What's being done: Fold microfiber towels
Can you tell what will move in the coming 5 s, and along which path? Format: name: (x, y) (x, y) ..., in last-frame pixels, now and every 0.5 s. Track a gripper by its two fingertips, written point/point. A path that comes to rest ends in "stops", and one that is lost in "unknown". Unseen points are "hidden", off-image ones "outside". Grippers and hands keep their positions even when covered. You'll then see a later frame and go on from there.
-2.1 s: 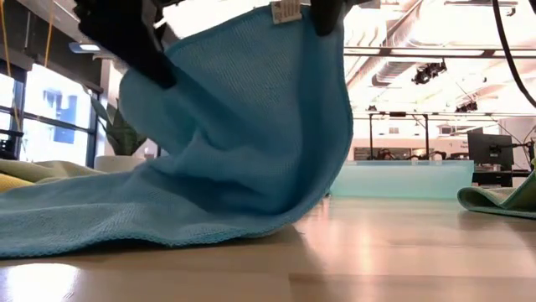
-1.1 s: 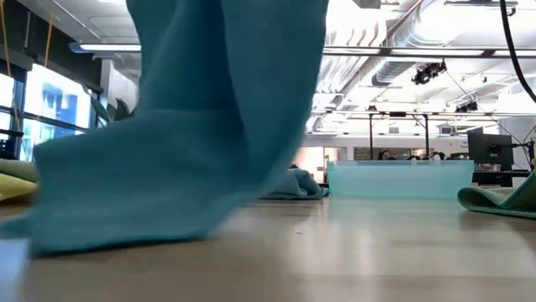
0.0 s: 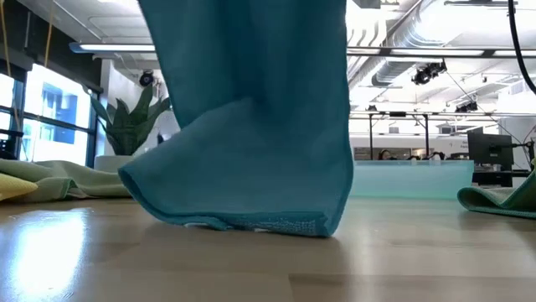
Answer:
blue microfiber towel: (251, 96) (250, 83) (253, 71) (260, 61) (270, 68) (266, 71) (266, 71) (260, 79) (258, 89) (252, 105) (250, 126)
robot's right gripper: outside outside outside outside outside outside outside (377, 0)/(377, 0) outside outside outside

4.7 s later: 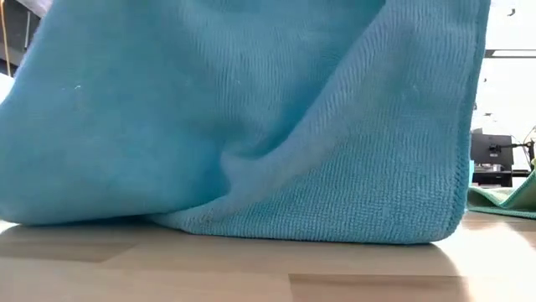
blue microfiber towel: (247, 113) (251, 134) (246, 166) (234, 205) (218, 245) (218, 245) (217, 241) (216, 225) stops
robot's left gripper: outside outside outside outside outside (131, 117)/(121, 111) (149, 191)/(148, 190) (188, 188)/(190, 189) (197, 128)/(199, 121) (165, 95)/(162, 80) (192, 138)/(187, 116)
robot's right gripper: outside outside outside outside (329, 118)/(333, 134) (316, 180)/(326, 187) (330, 210)/(340, 211) (330, 208)/(339, 206) (323, 137)/(333, 143) (320, 152)/(335, 162) (315, 202)/(333, 204)

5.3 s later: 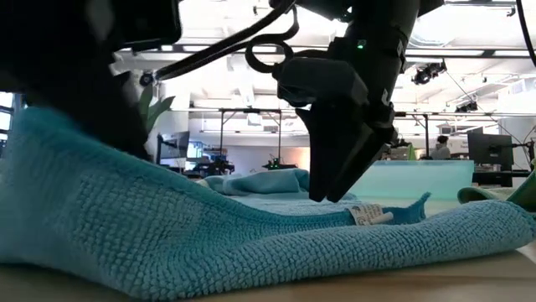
blue microfiber towel: (216, 223) (222, 247) (222, 247) (222, 247) (218, 244) (212, 239) (205, 233) (207, 234) (226, 248) stops
robot's left gripper: (127, 150)/(112, 121) outside outside (65, 160)/(61, 151) (110, 162)/(110, 156) (159, 170)/(161, 172) (146, 202)/(146, 203) (154, 202)/(152, 203) (163, 201)/(162, 203) (128, 104)/(113, 87) outside
robot's right gripper: (316, 202)/(331, 202) (321, 204)/(334, 202) (309, 198)/(324, 196) (306, 209)/(324, 210) (306, 226)/(320, 220) (297, 175)/(311, 175) (288, 121)/(309, 140) (336, 210)/(368, 222) outside outside outside

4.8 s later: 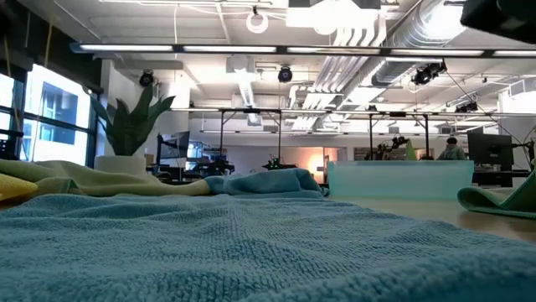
blue microfiber towel: (226, 248) (226, 248) (226, 248) (226, 248) (229, 248) (240, 236) (245, 223) (239, 214) (225, 203) (212, 193) (205, 194)
robot's left gripper: outside outside outside outside outside outside outside (4, 98)/(4, 98) (102, 119)/(102, 119) (148, 132)/(148, 132) (147, 153)/(147, 153)
robot's right gripper: outside outside outside outside outside outside outside (424, 187)/(424, 187) (374, 169)/(374, 169) (339, 155)/(339, 155) (304, 161)/(304, 161)

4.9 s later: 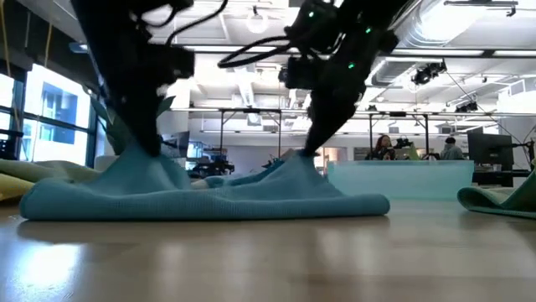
blue microfiber towel: (205, 194) (205, 196) (205, 197) (204, 197) (204, 198) (204, 198) (204, 198) (204, 198) (208, 198) (214, 197) (214, 203)
robot's left gripper: (153, 146)/(153, 146) (152, 157)/(152, 157) (146, 148)/(146, 148) (142, 158)/(143, 158) (116, 158)/(118, 163) (101, 107)/(110, 91) (29, 163)/(56, 144) (30, 200)/(60, 183) (68, 197)/(85, 188) (72, 179)/(73, 179) outside
robot's right gripper: (304, 157)/(304, 157) (299, 168)/(299, 168) (298, 173)/(298, 173) (300, 179)/(302, 180) (309, 158)/(316, 163) (307, 157)/(316, 164) (305, 183)/(313, 186) (307, 206)/(315, 206) (303, 205)/(312, 205) (315, 209)/(322, 209) (351, 221)/(351, 218)

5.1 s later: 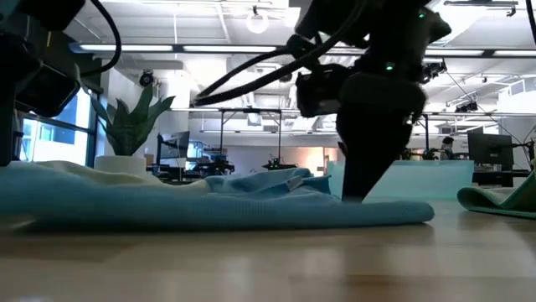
blue microfiber towel: (214, 204) (272, 210) (283, 210) (288, 211) (261, 209) (233, 197) (229, 184) (232, 178) (236, 173) (234, 176) (188, 178)
robot's left gripper: outside (5, 163)/(23, 129) outside outside outside (281, 14)/outside (326, 47)/(349, 28) (334, 83)/(358, 69) (362, 76)/(364, 75) (322, 98)/(322, 98) (212, 118)/(212, 118)
robot's right gripper: (359, 223)/(358, 221) (423, 216)/(407, 210) outside/(482, 199) outside/(486, 228) (486, 226)/(483, 225) (410, 137)/(410, 137) (359, 101)/(359, 101) (358, 85)/(358, 85) (365, 76)/(365, 76) (405, 75)/(382, 100) (384, 49)/(368, 71)

